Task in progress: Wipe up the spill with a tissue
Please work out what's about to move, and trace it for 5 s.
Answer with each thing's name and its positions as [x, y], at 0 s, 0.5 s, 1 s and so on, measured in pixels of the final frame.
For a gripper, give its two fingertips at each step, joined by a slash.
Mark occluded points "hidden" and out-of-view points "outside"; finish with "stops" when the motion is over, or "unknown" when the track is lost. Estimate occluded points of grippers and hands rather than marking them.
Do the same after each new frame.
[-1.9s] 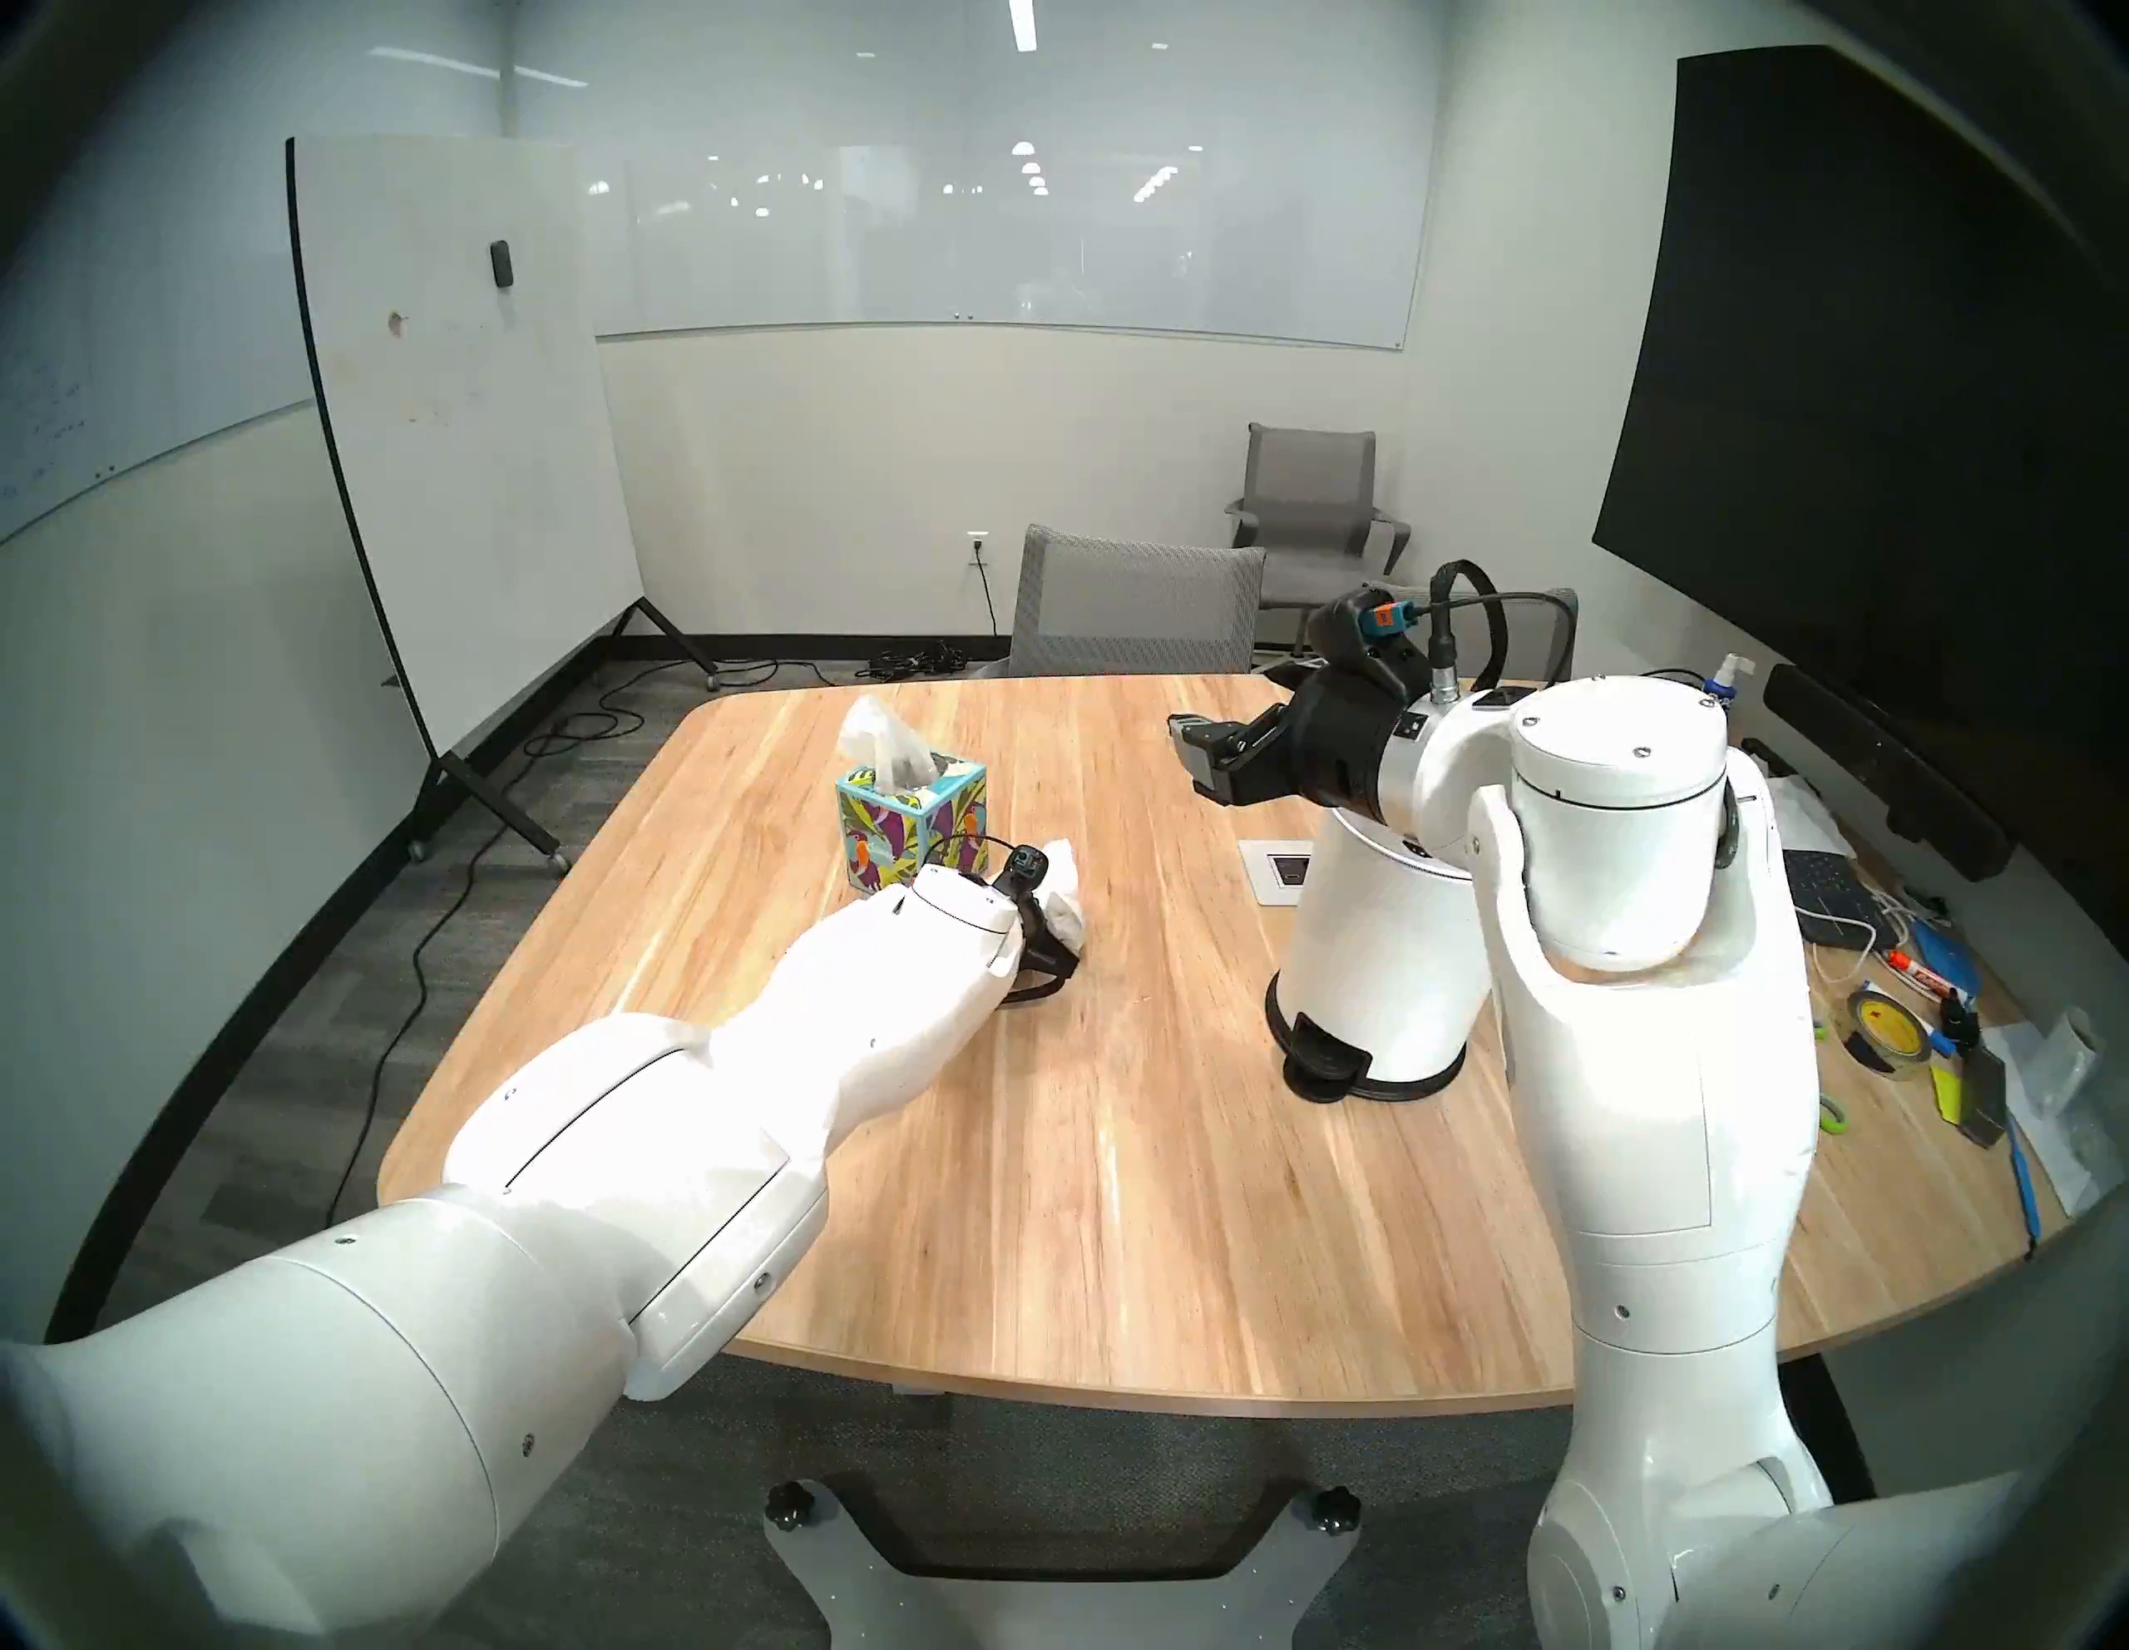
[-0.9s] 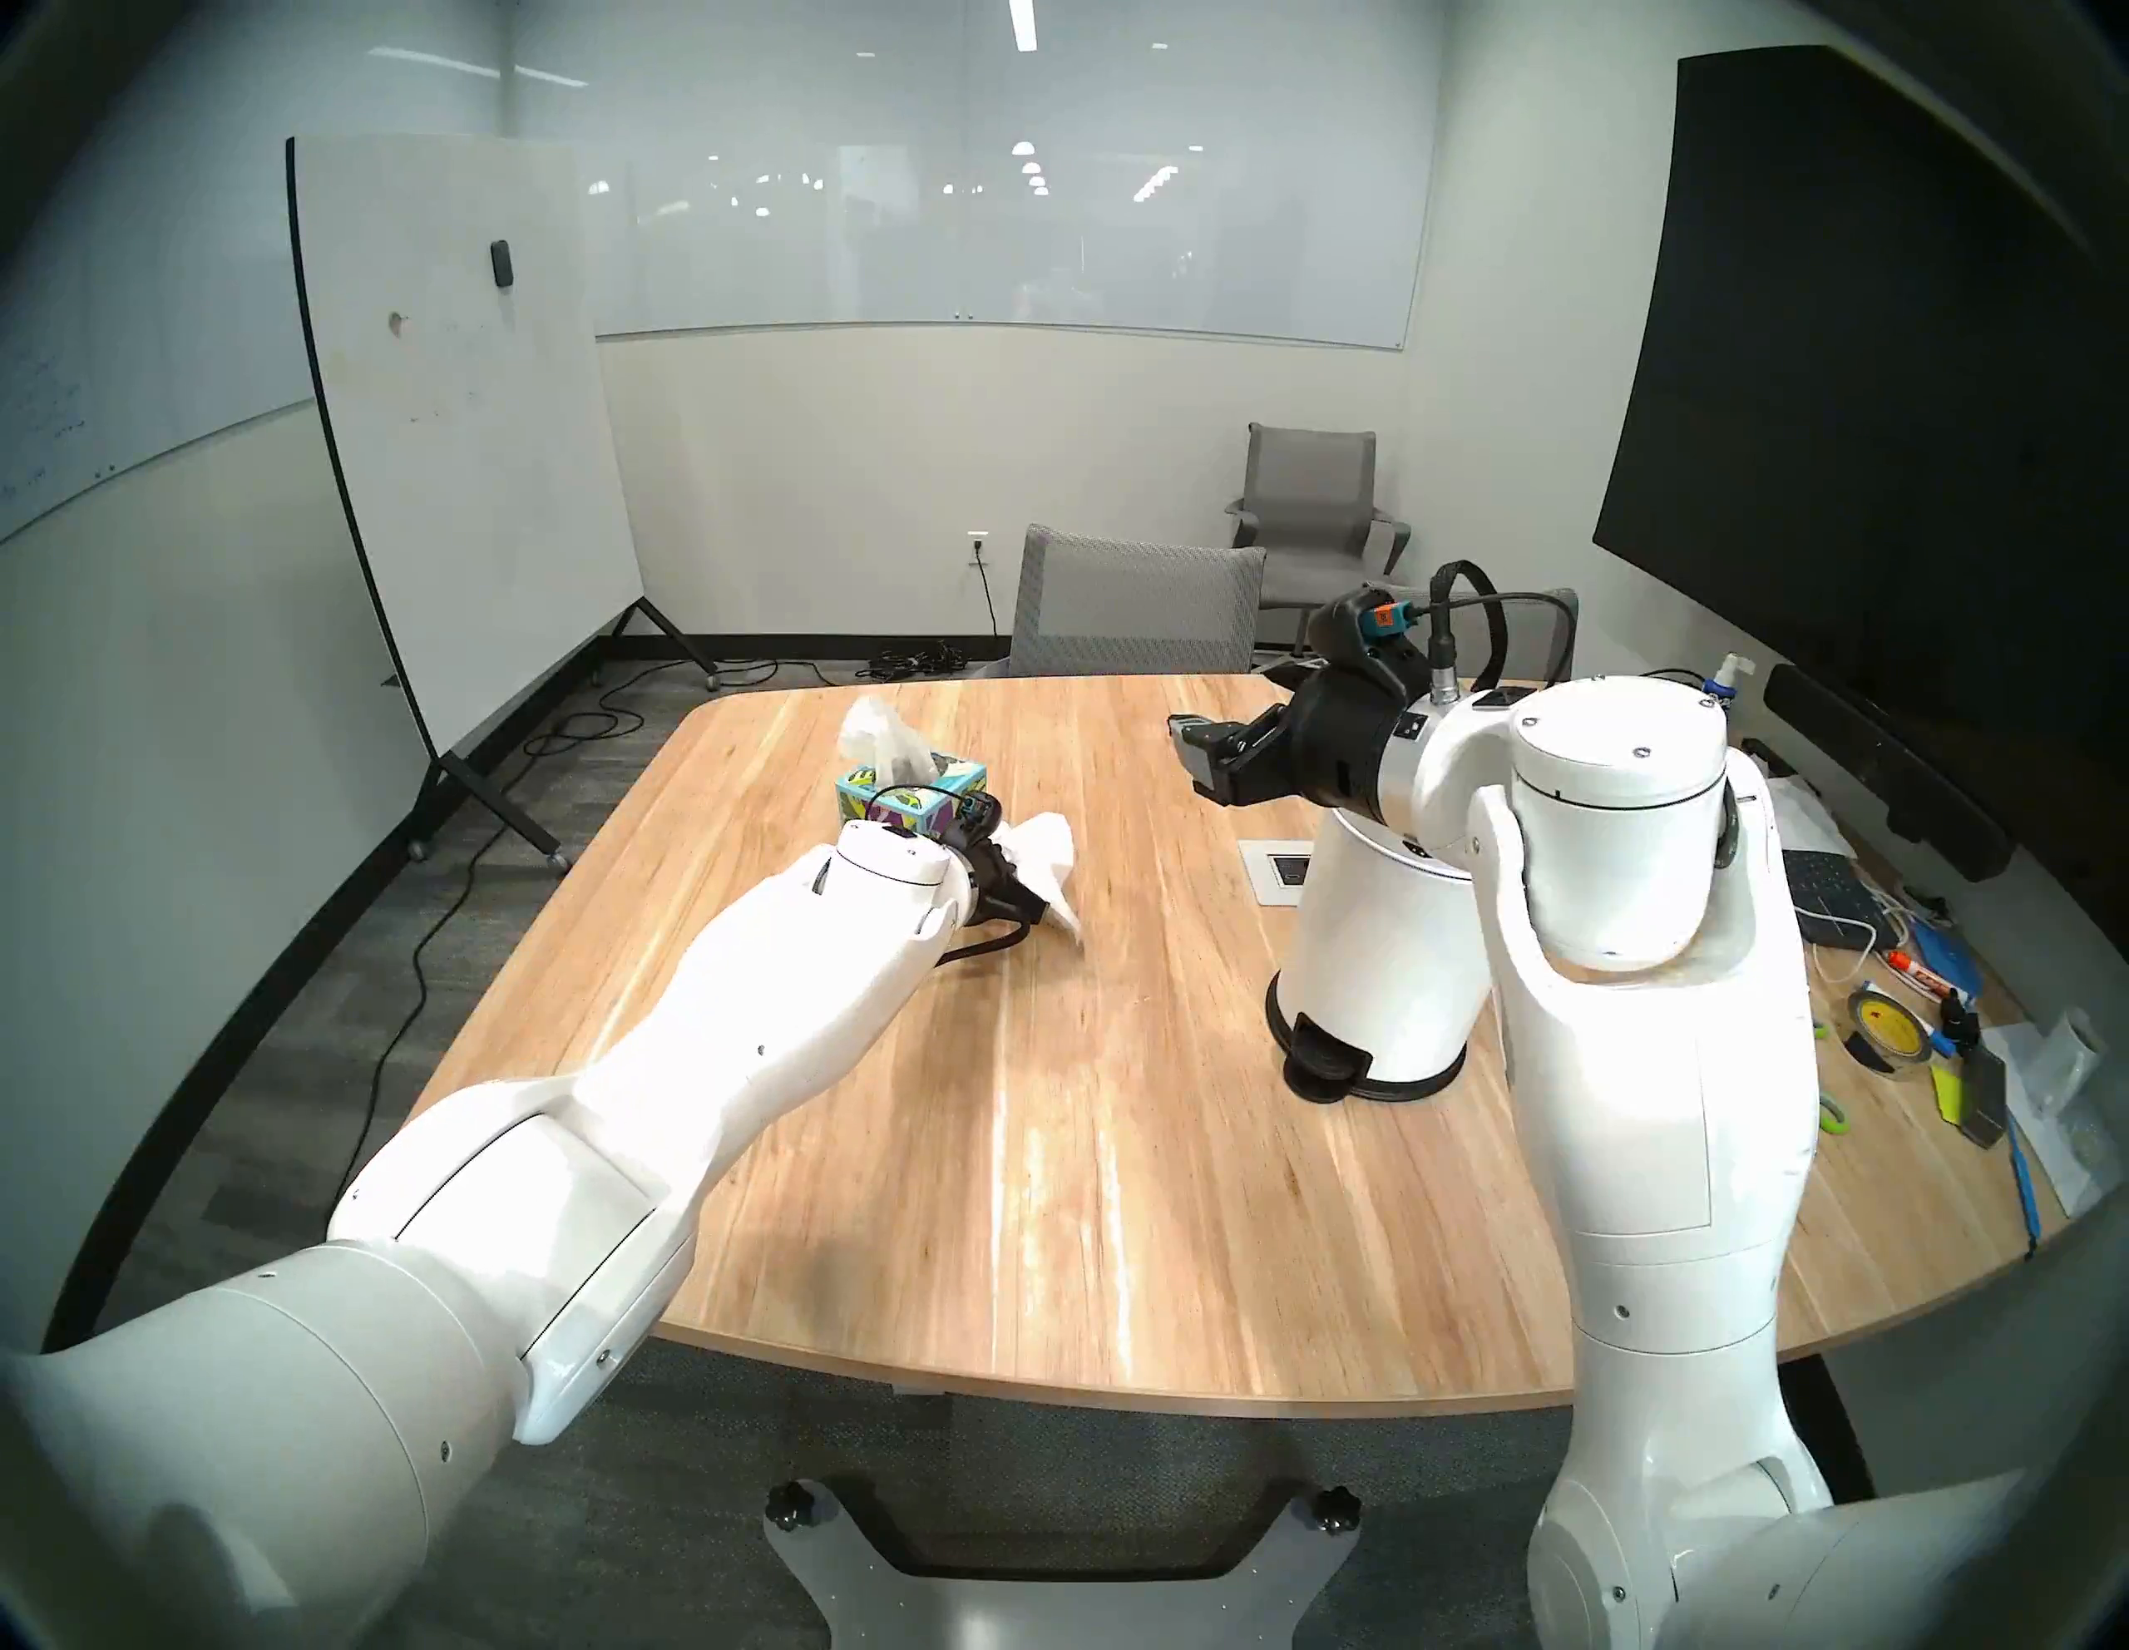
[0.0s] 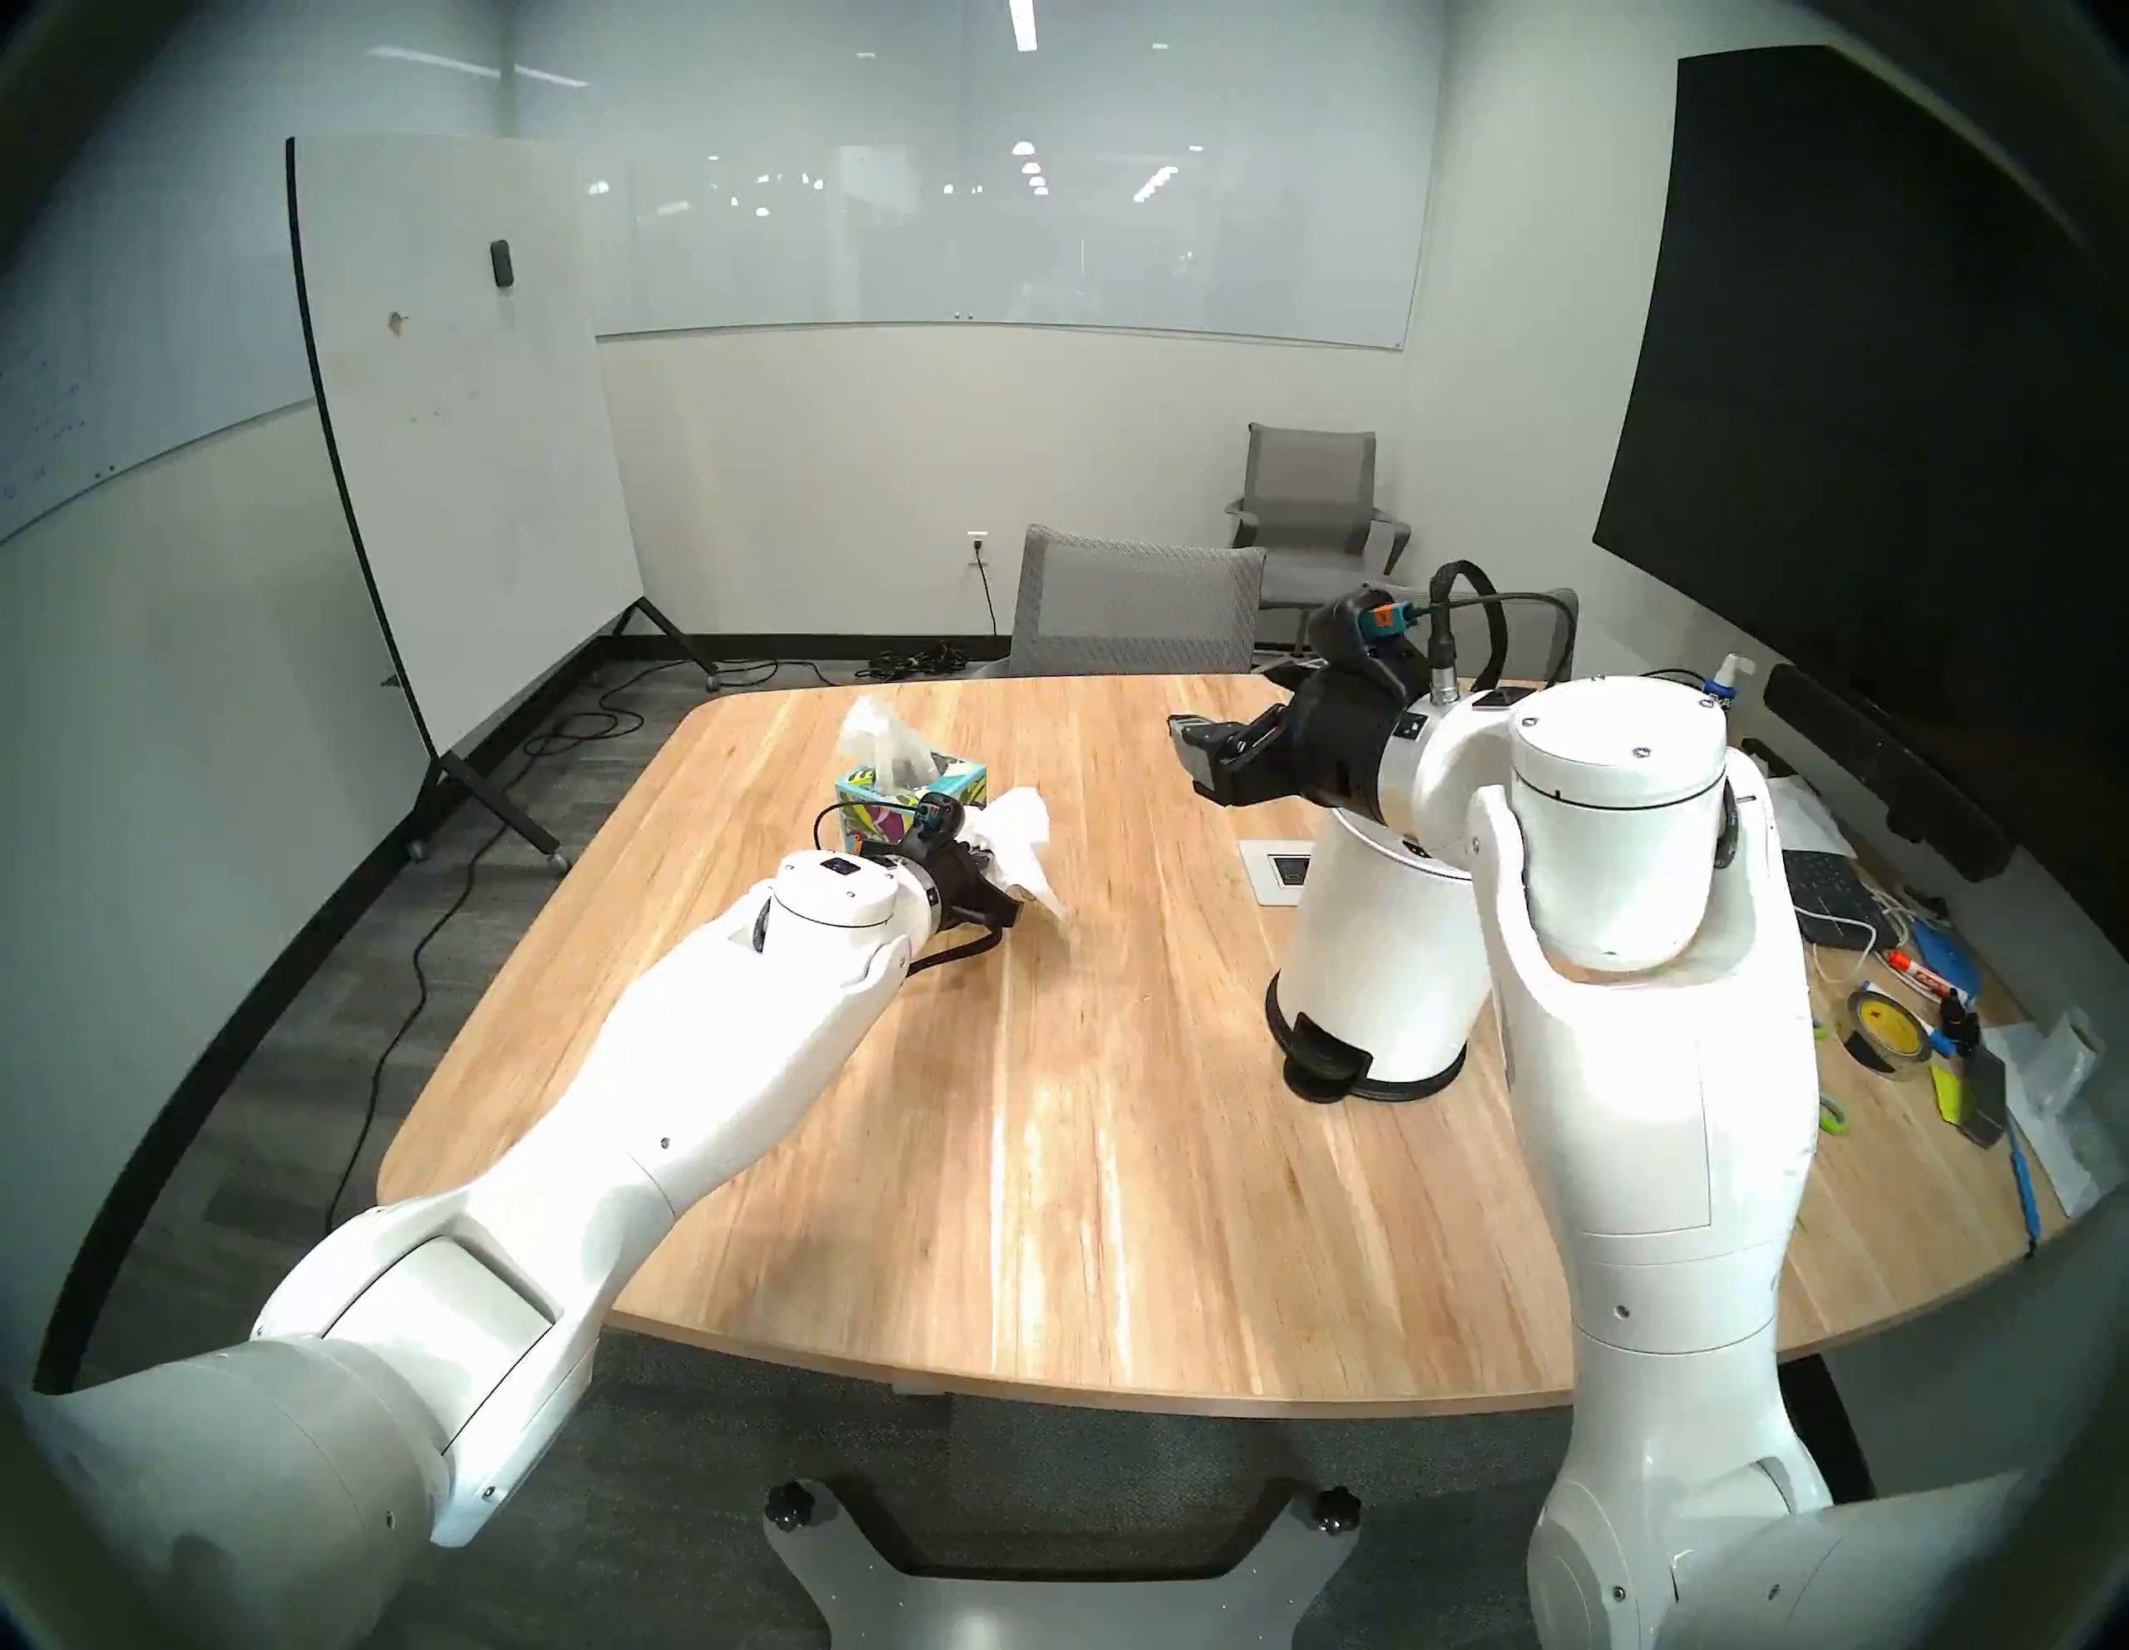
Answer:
white tissue: [1001, 842] [993, 797] [978, 735] stops
robot's left gripper: [987, 847]/[990, 848] [980, 805]/[982, 806] [965, 735]/[968, 736] stops
robot's right gripper: [1274, 678]/[1178, 722] [1274, 678]/[1178, 722] [1274, 678]/[1178, 722] [1274, 678]/[1178, 722] [1274, 678]/[1178, 722] [1274, 678]/[1178, 722] [1382, 728]/[1291, 770] [1364, 760]/[1275, 817] [1316, 707]/[1219, 773] [1212, 754]/[1208, 756] [1308, 871]/[1304, 873]

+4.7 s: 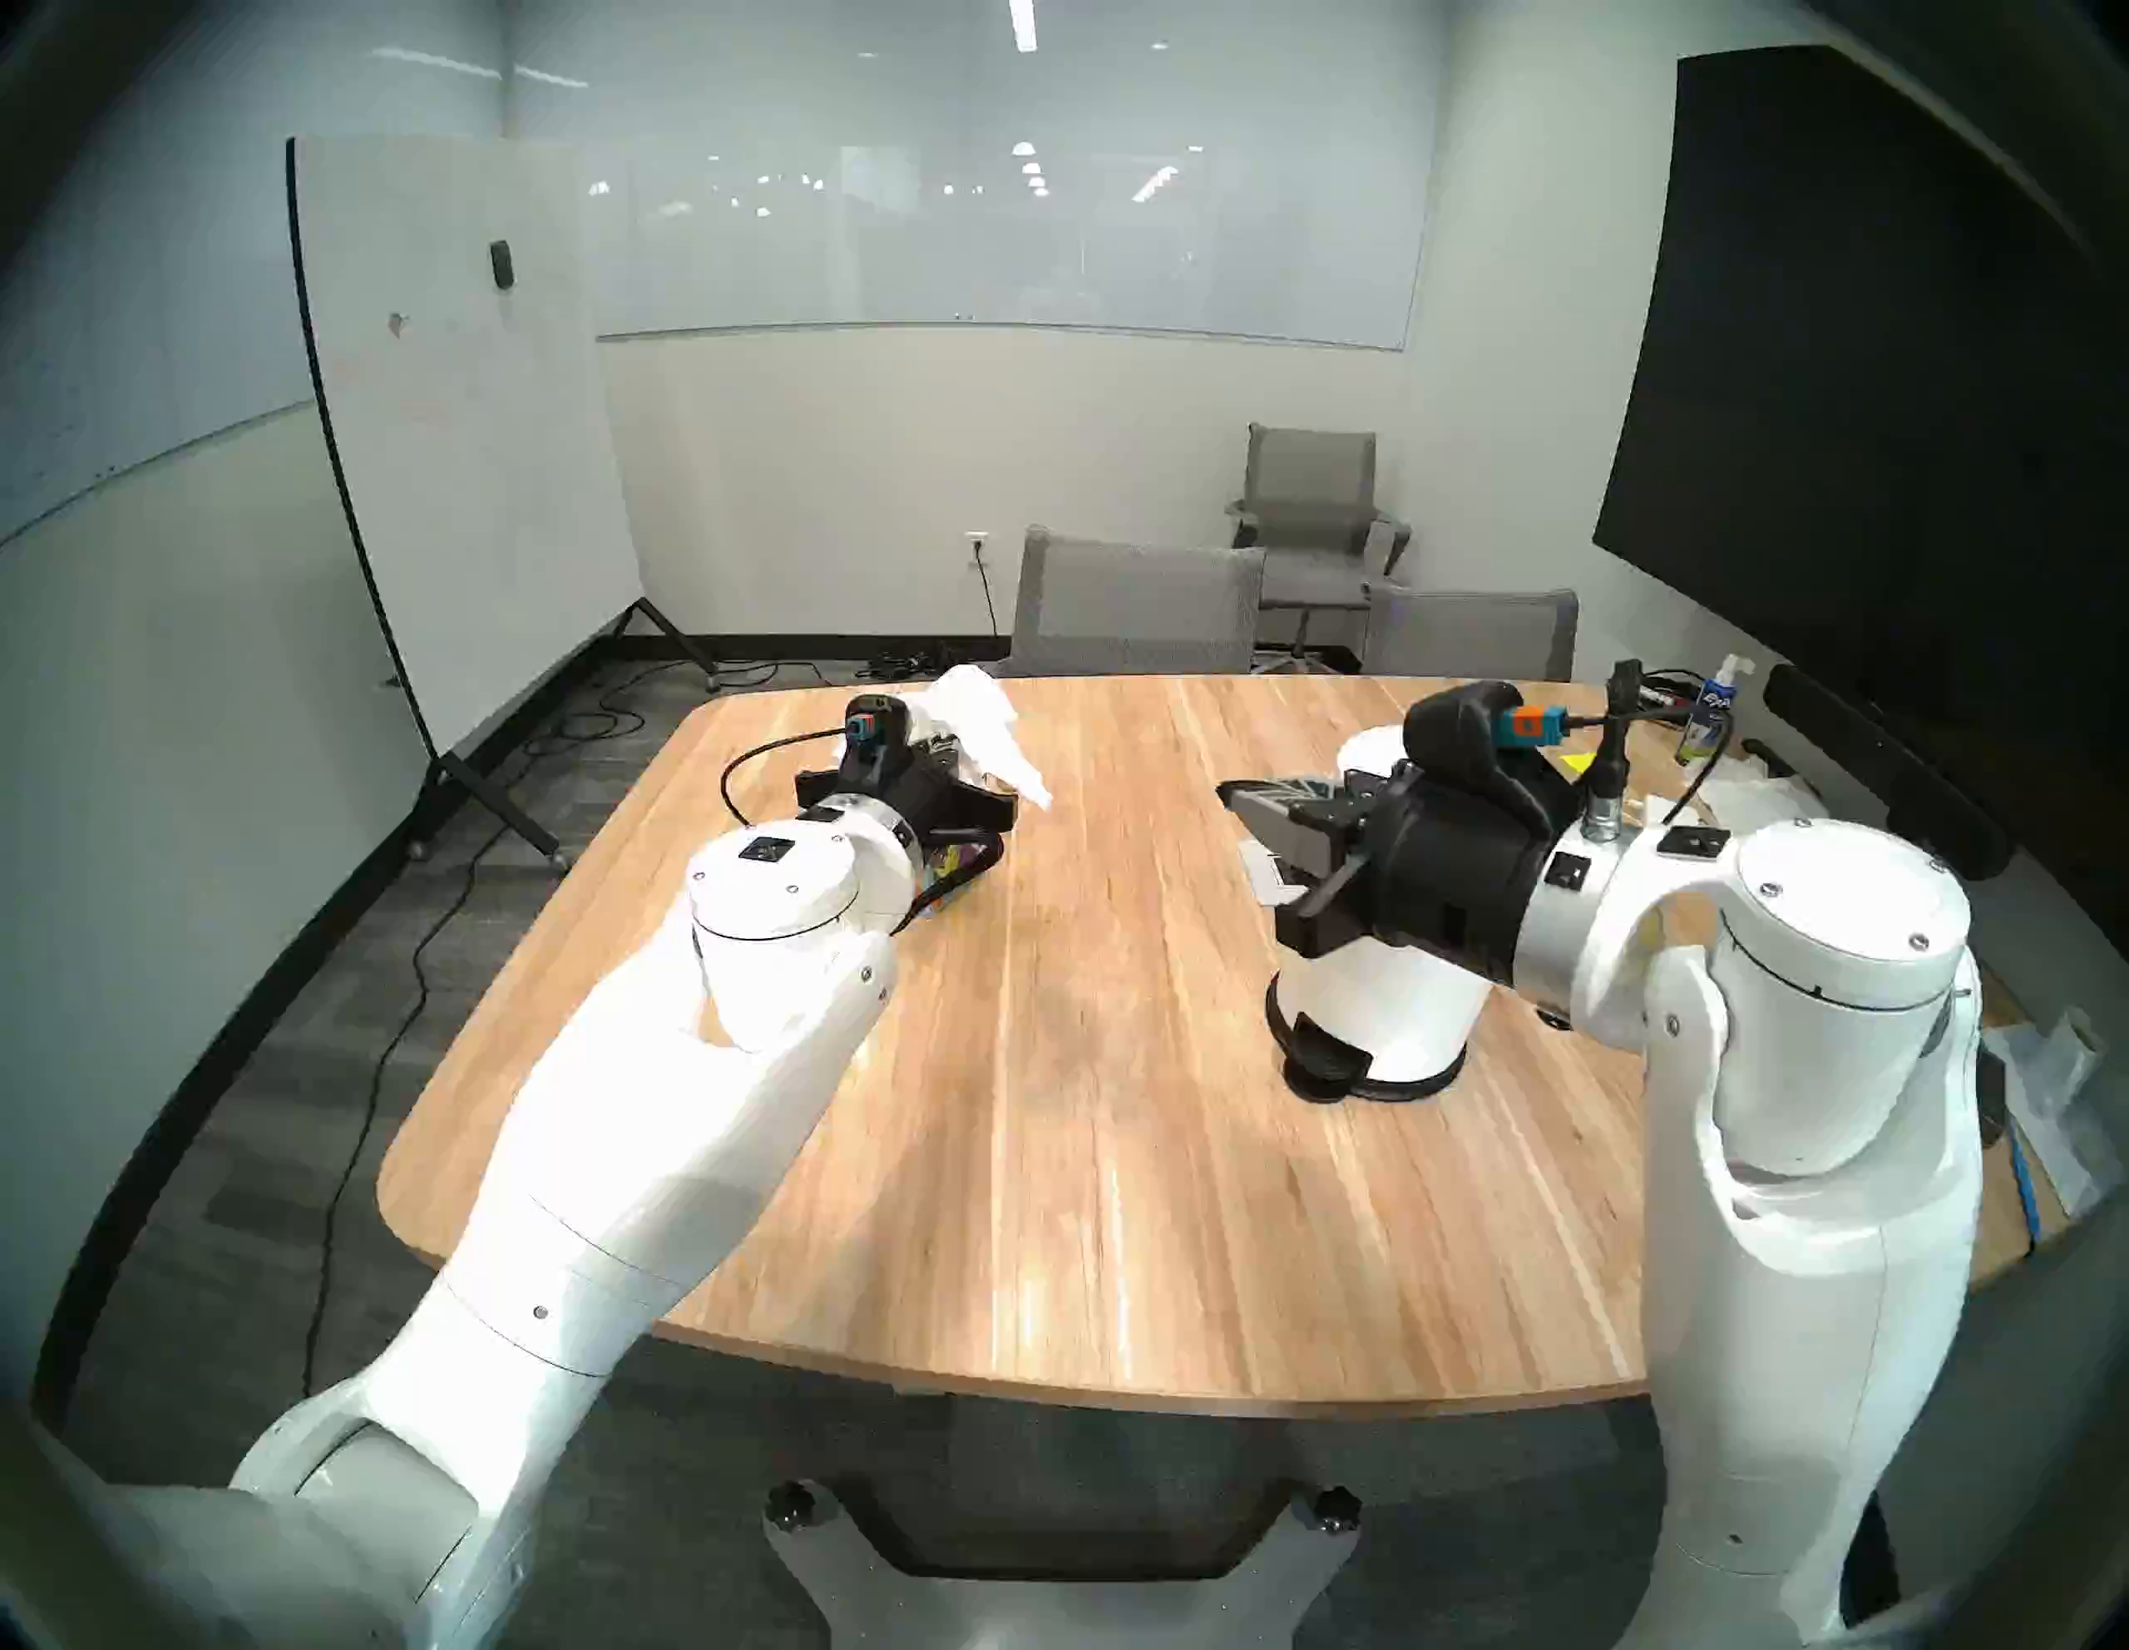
white pedal trash can with lid: [1407, 911] [1407, 911] [1407, 911] [1407, 911] [1407, 911] [1407, 911] [1407, 911] [1407, 911] [1407, 911] [1416, 890] [1426, 862]
robot's right gripper: [1242, 799]/[1238, 801] [1316, 933]/[1313, 935] [1340, 1023]/[1337, 1026] [1311, 1054]/[1309, 1056] [1334, 1078]/[1331, 1080] stops

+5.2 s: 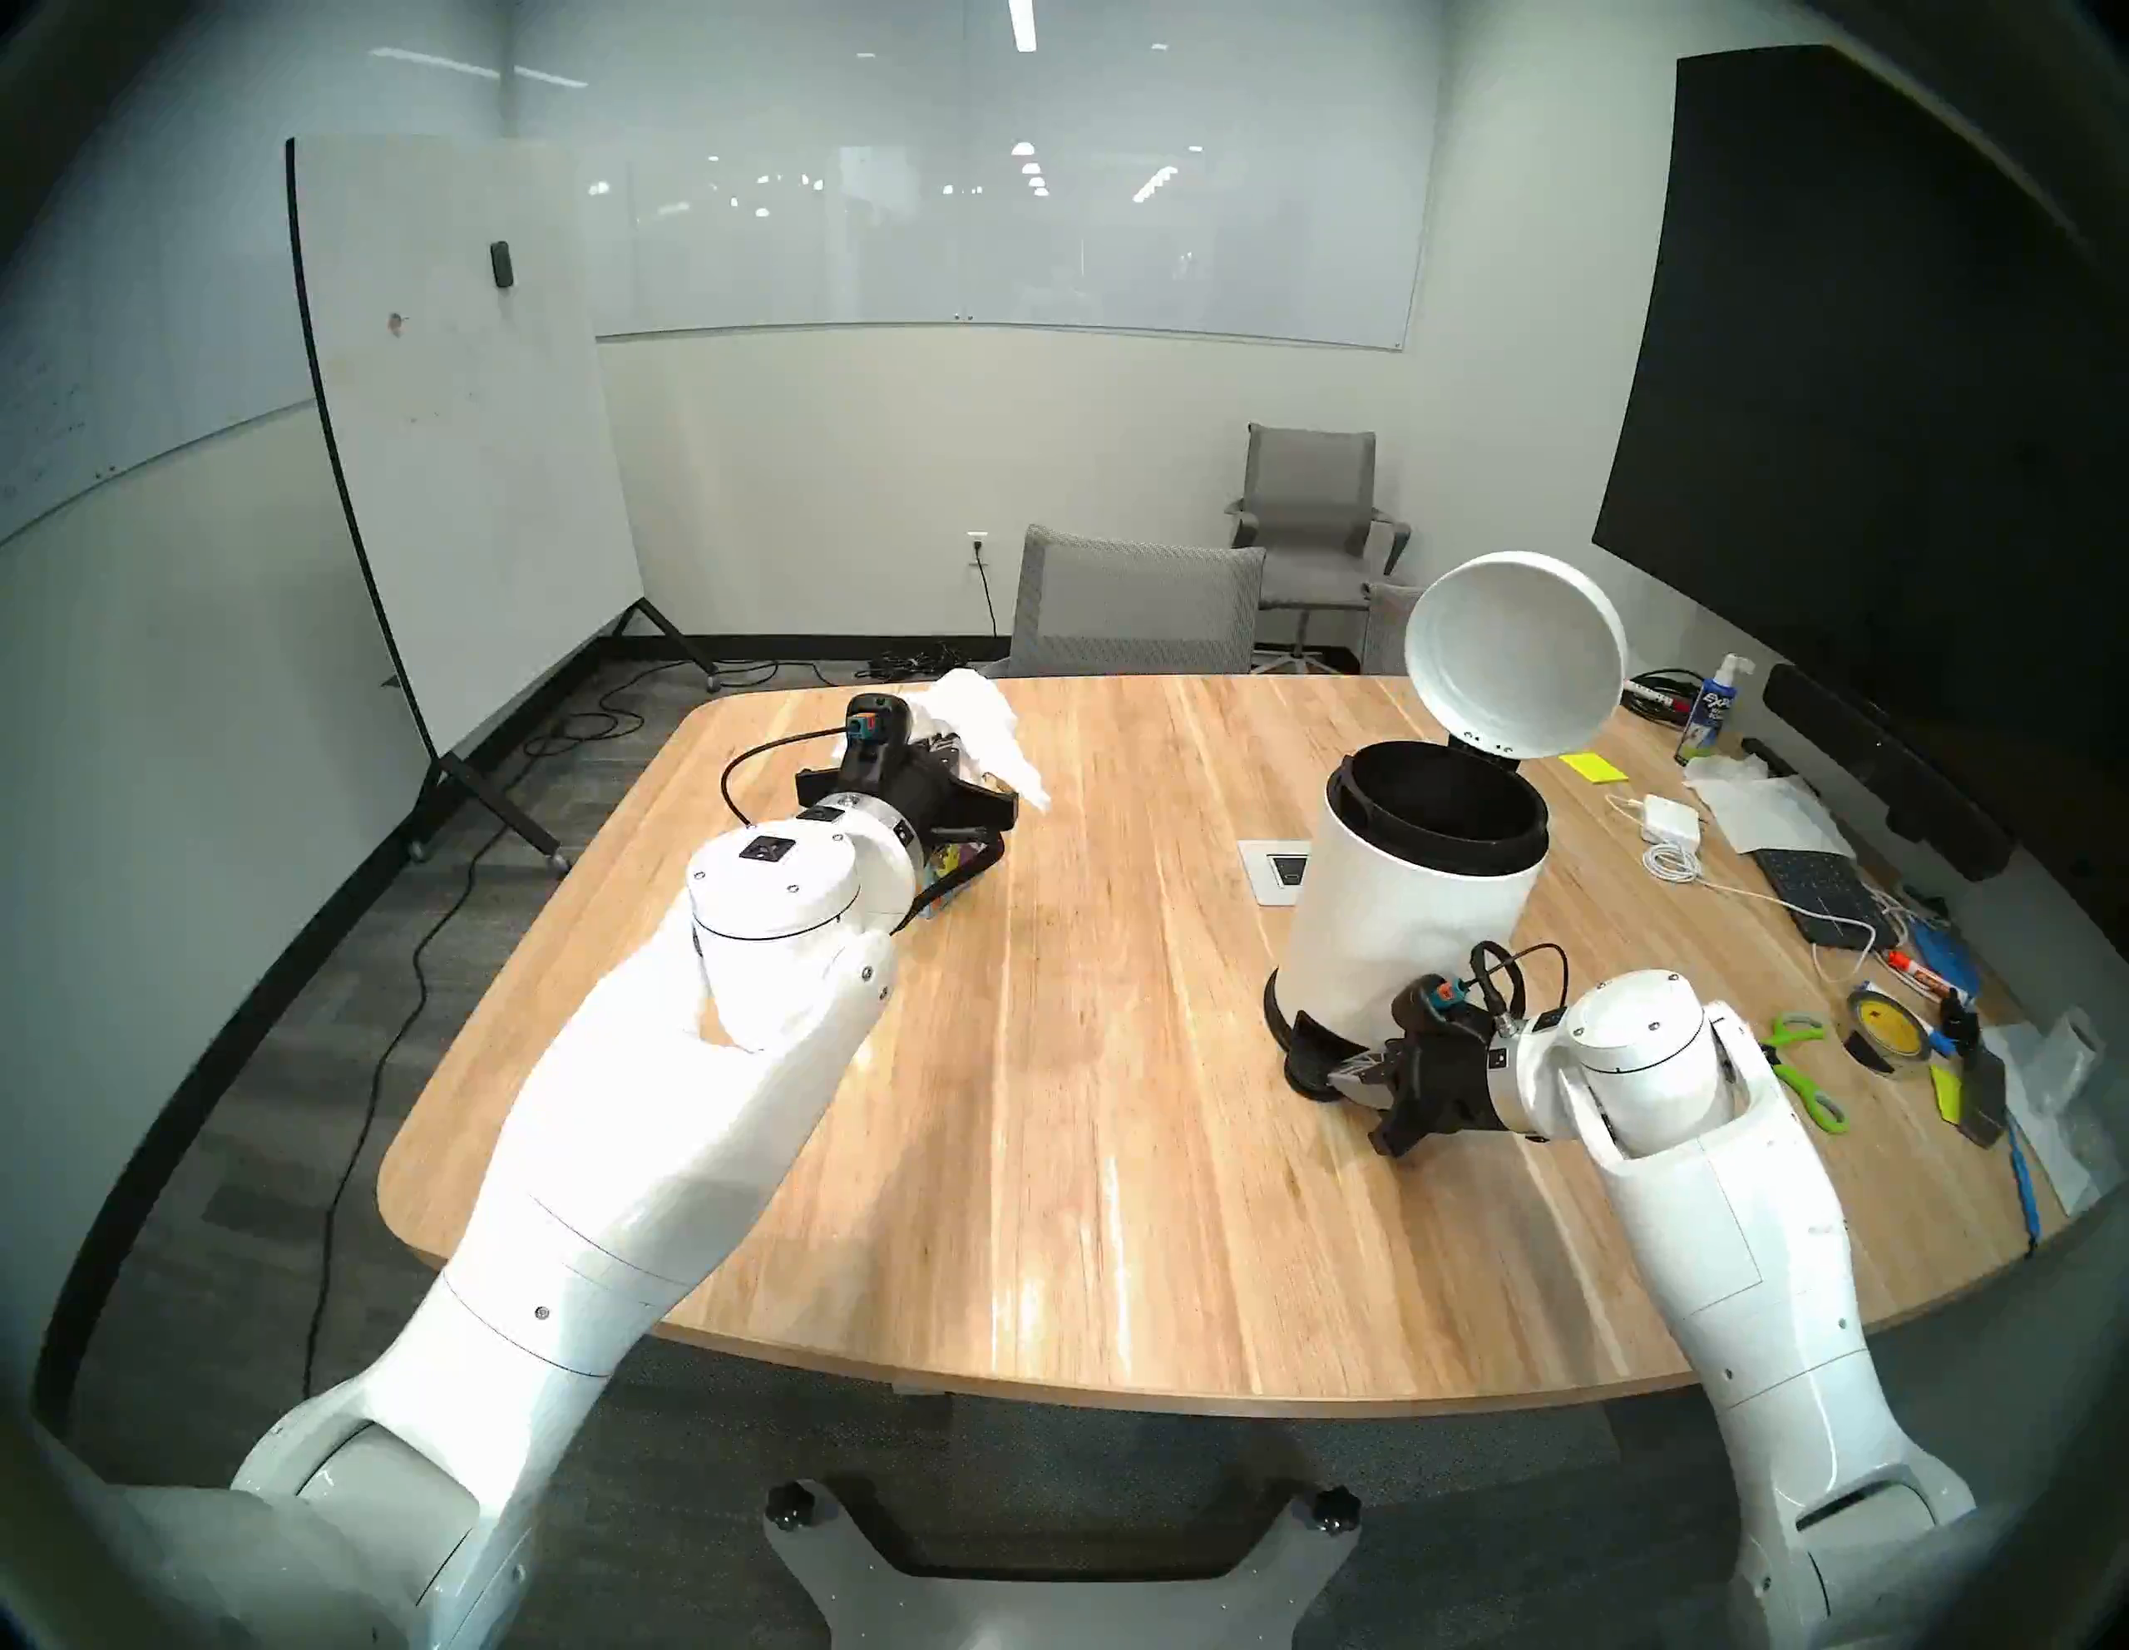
white tissue: [965, 728] [965, 728] [965, 728] [965, 733] [965, 738] [985, 734] [1072, 721] [1147, 700] [1216, 676] [1294, 690] [1327, 741]
robot's left gripper: [952, 733]/[955, 733] [952, 732]/[955, 733] [952, 732]/[955, 733] [952, 732]/[955, 733] [954, 740]/[957, 740] [965, 732]/[969, 732] [1071, 718]/[1074, 719] [1169, 728]/[1172, 729] [1243, 682]/[1246, 683] [1313, 667]/[1317, 669] [1341, 740]/[1345, 741]

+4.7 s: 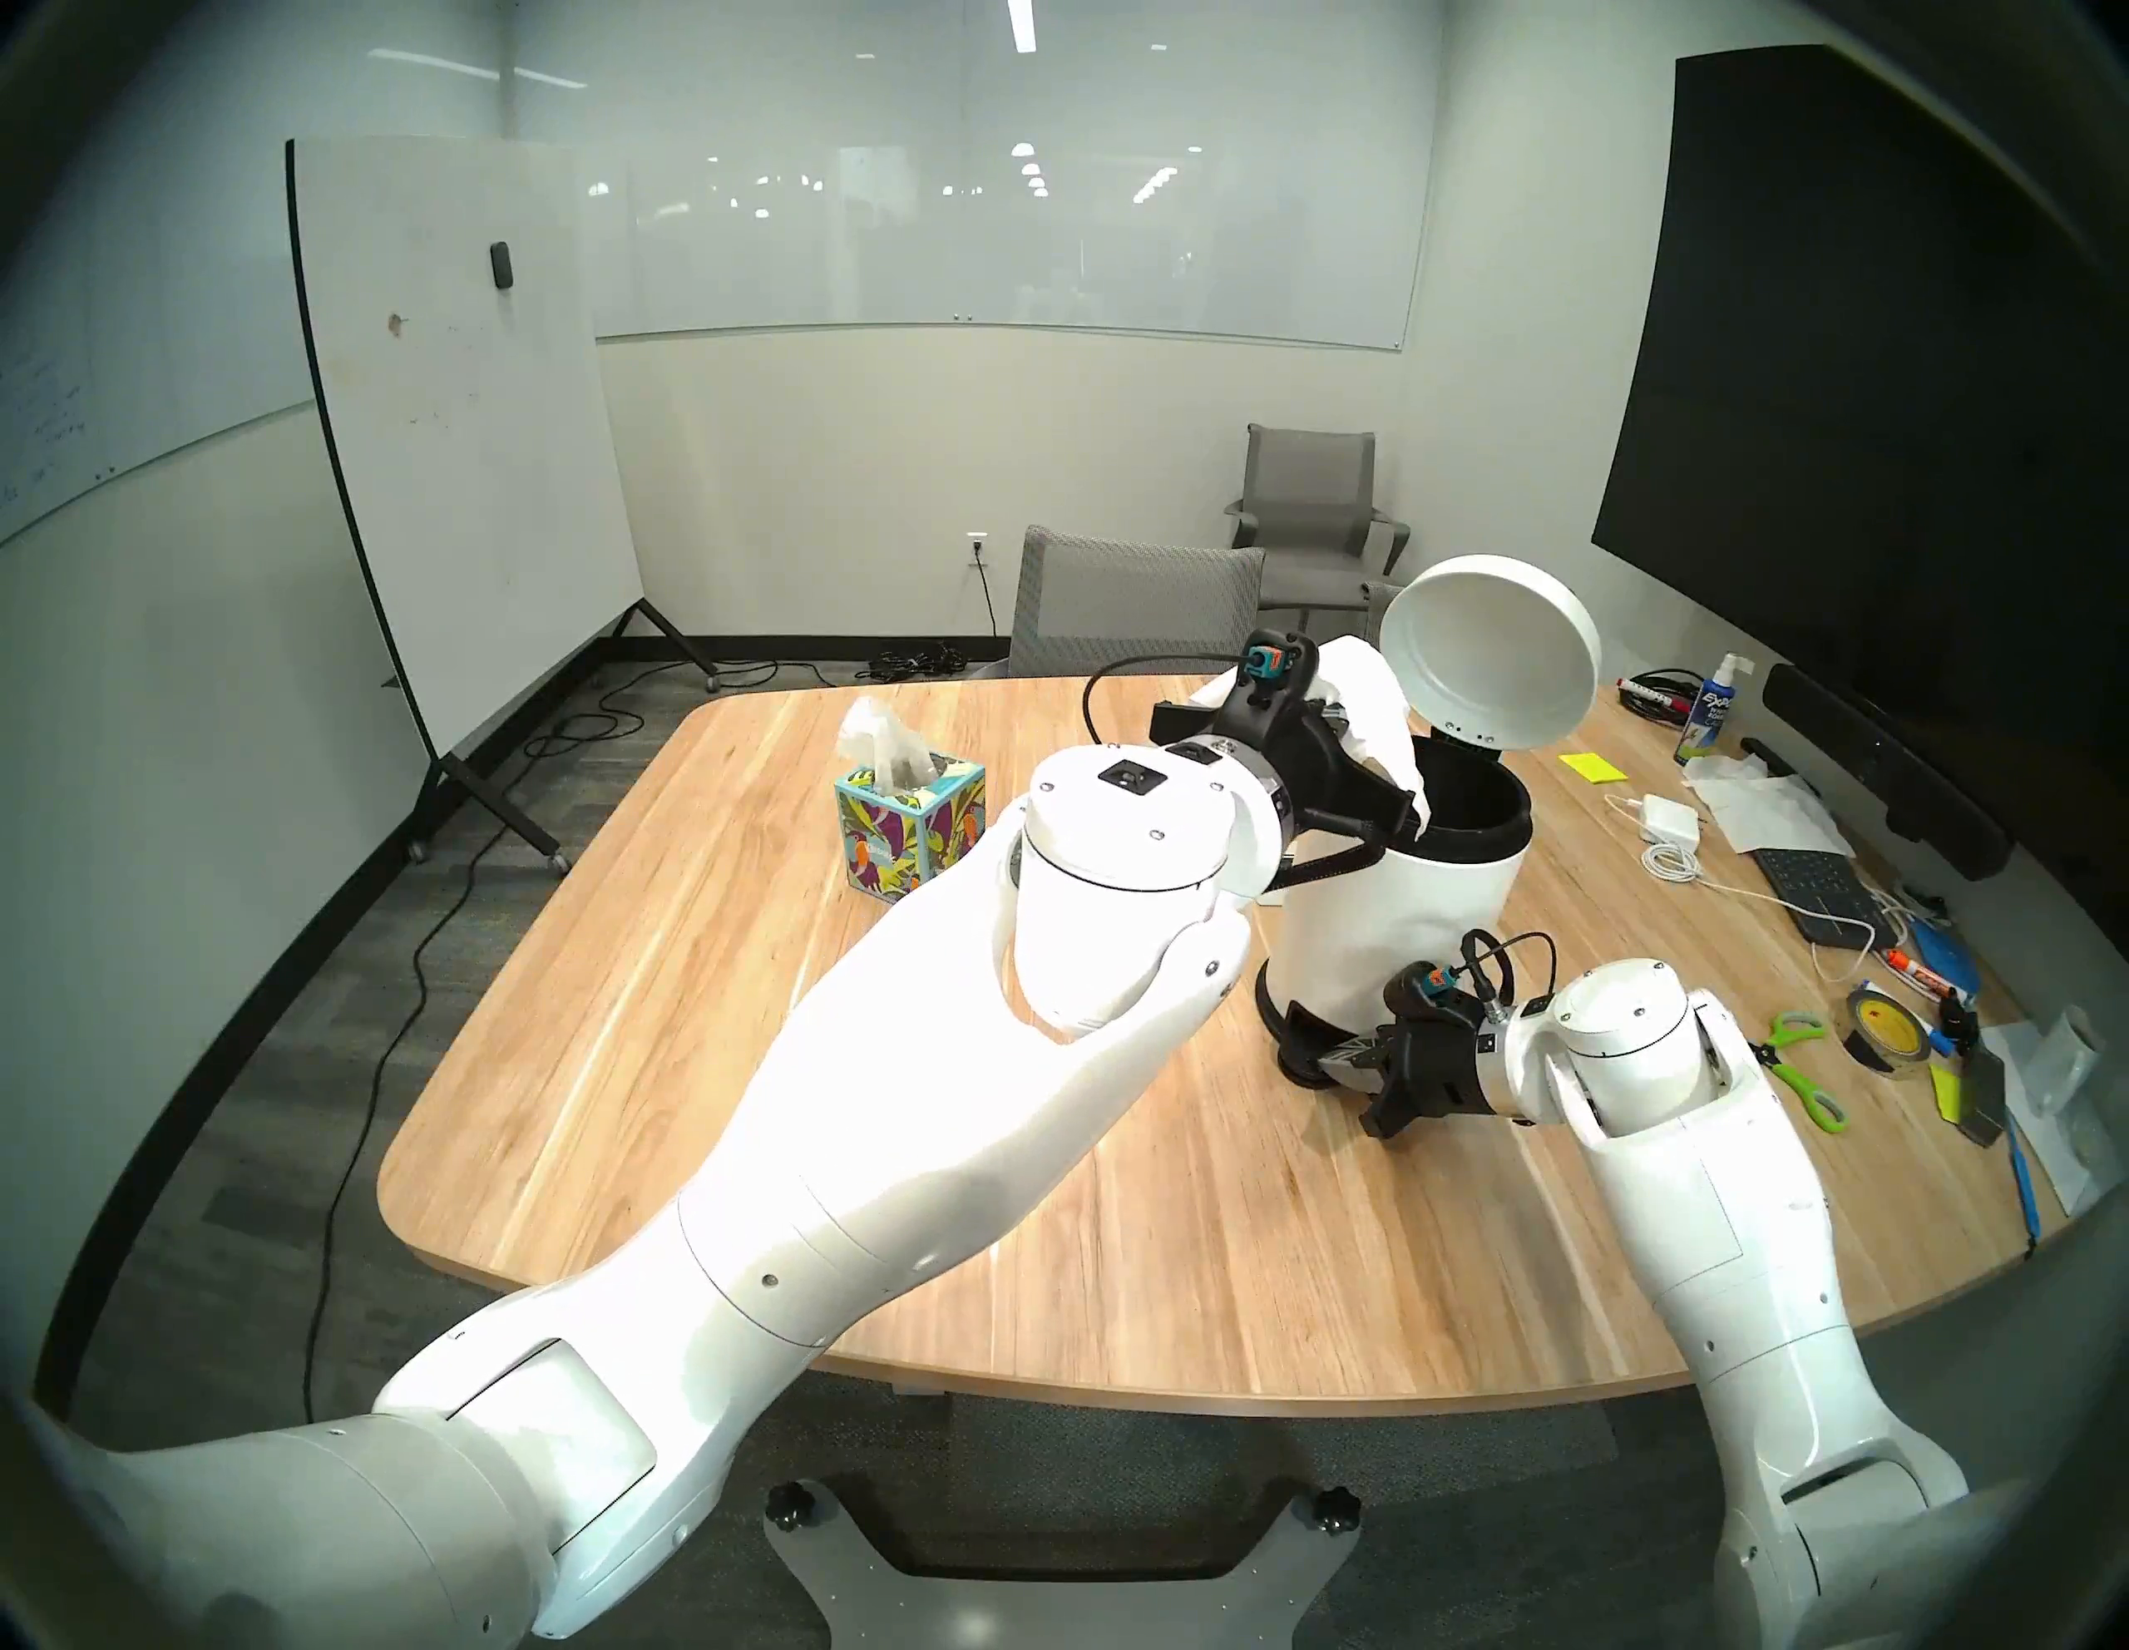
white tissue: [1331, 719] [1324, 755] [1347, 728] [1384, 748] [1400, 762] [1410, 775] [1422, 782] [1433, 789] stops
robot's left gripper: [1338, 704]/[1342, 705] [1337, 746]/[1341, 747] [1364, 720]/[1369, 721] [1406, 739]/[1410, 741] [1426, 754]/[1430, 756] [1425, 764]/[1429, 765] [1438, 758]/[1442, 760] [1454, 752]/[1457, 753] [1387, 719]/[1490, 753] [1347, 709]/[1449, 735] [1304, 695]/[1403, 718]

